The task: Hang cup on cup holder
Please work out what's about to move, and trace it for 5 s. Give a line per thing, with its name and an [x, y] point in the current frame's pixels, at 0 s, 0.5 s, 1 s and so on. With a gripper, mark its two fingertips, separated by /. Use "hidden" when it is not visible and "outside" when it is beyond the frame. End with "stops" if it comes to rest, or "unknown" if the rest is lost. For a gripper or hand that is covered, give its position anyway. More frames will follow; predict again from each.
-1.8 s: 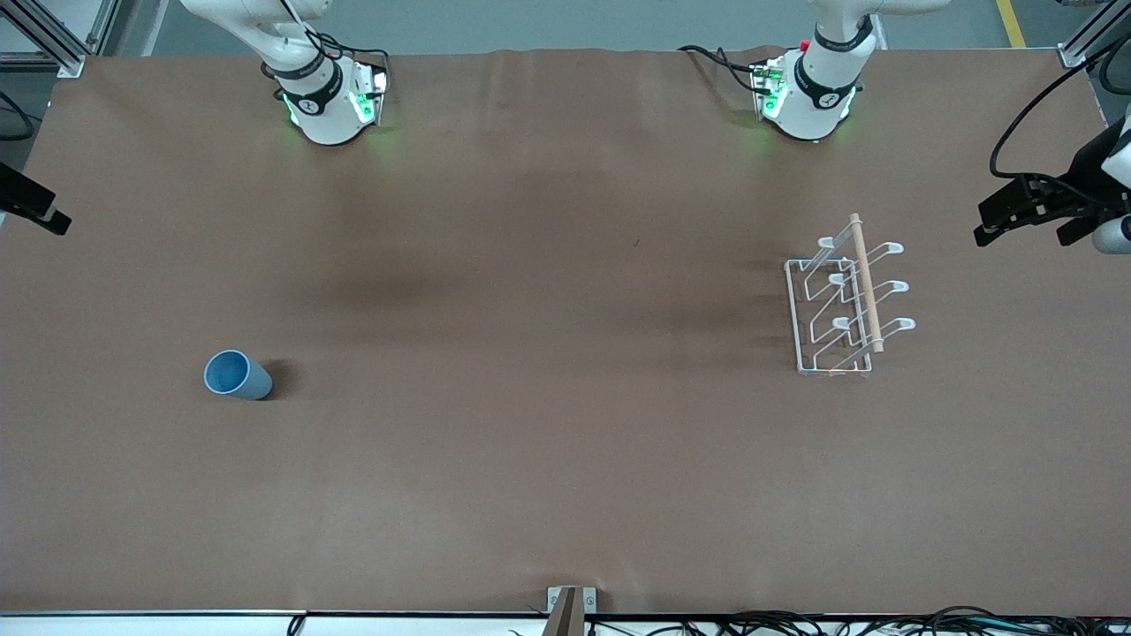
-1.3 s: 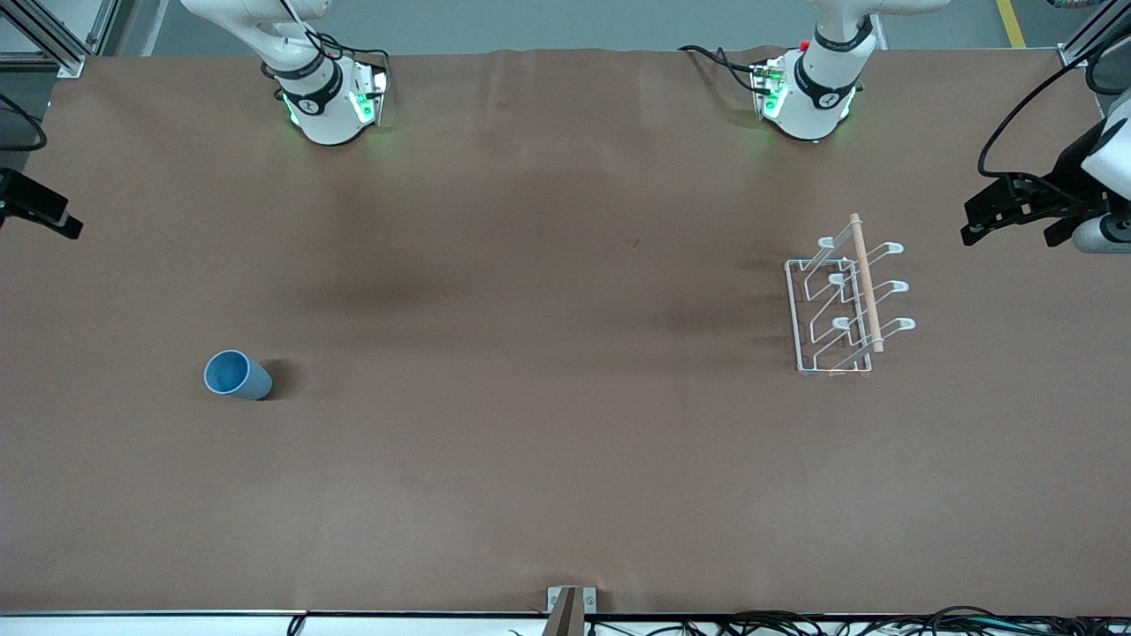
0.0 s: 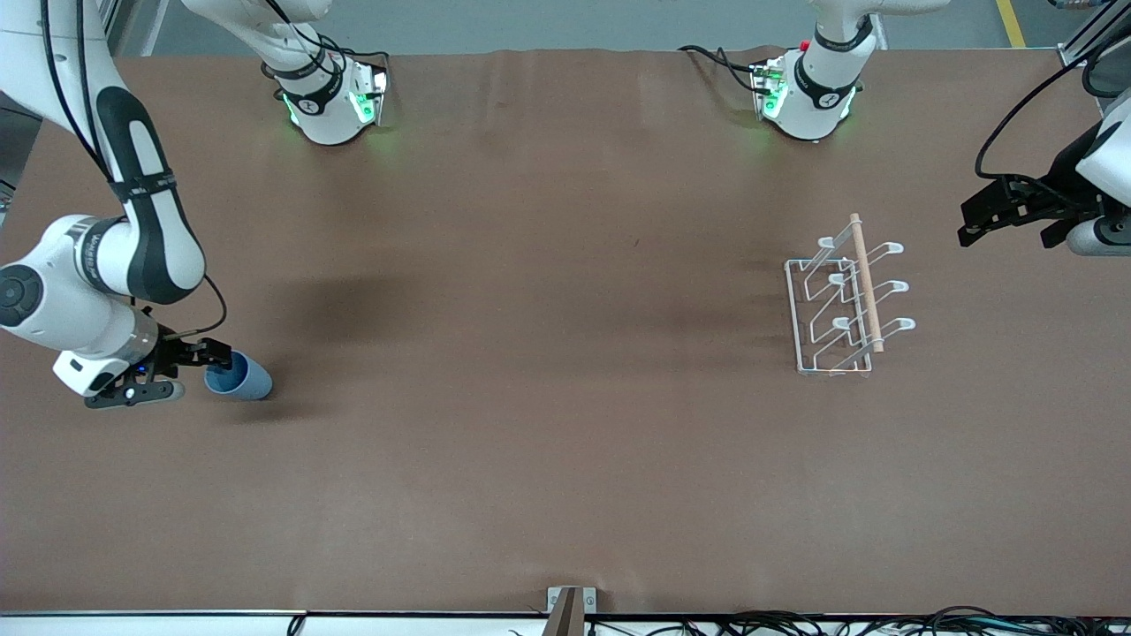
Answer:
blue cup: [237, 375] [239, 374] [241, 373] [258, 358] [350, 325] [466, 287] [563, 249] [587, 239] stops
robot's left gripper: [964, 241]/[1041, 242] [963, 241]/[1040, 242] [962, 241]/[1039, 242] [962, 241]/[1038, 242] [961, 241]/[1037, 242] [942, 236]/[1019, 251] [815, 208]/[877, 249] [676, 153]/[717, 207] [610, 178]/[642, 232] [585, 196]/[614, 250] [582, 215]/[600, 259]
robot's right gripper: [173, 370]/[223, 363] [194, 377]/[233, 371] [220, 379]/[223, 379] [207, 370]/[209, 370] [340, 326]/[342, 326] [475, 270]/[477, 269] [565, 243]/[566, 243] [584, 235]/[585, 234] stops

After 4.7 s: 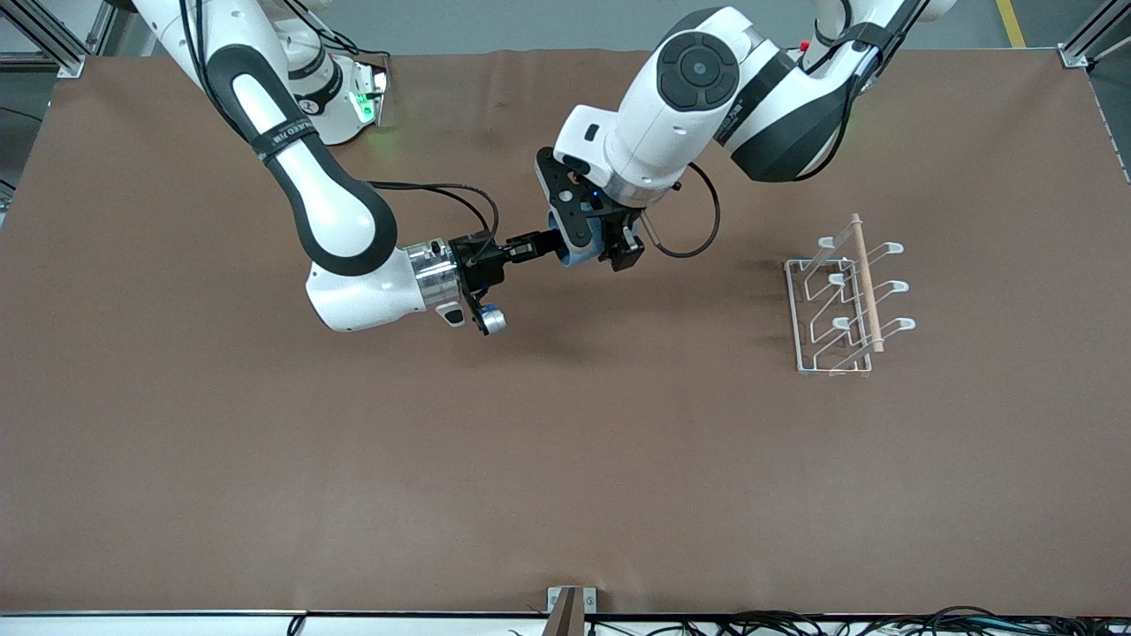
blue cup: [590, 235] [594, 235] [626, 239] [723, 267] [807, 287] [892, 307] [874, 308] [861, 314] hidden [822, 342] [823, 339]
robot's left gripper: [580, 207]/[602, 257] [580, 213]/[598, 257] [617, 220]/[634, 263] [734, 249]/[748, 290] [837, 277]/[848, 317] [906, 298]/[913, 339] [874, 294]/[875, 335] [869, 299]/[871, 339] [876, 305]/[903, 350] [878, 292]/[943, 321] [921, 258]/[996, 264]
robot's right gripper: [583, 230]/[584, 230] [582, 233]/[585, 233] [544, 257]/[559, 257] [420, 305]/[446, 307] [238, 348]/[286, 352] [79, 334]/[142, 344] [13, 230]/[82, 242] [24, 238]/[96, 244] stops

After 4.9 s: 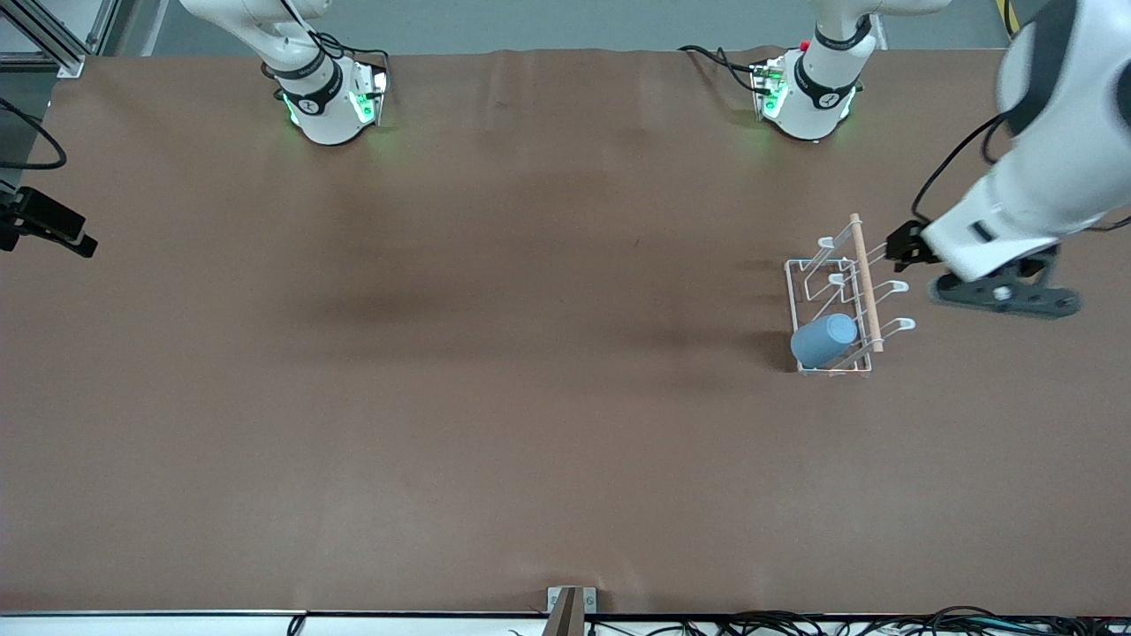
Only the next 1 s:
robot's left gripper: [900, 267]/[975, 277] [965, 216]/[1041, 214] [989, 217]/[1069, 214]

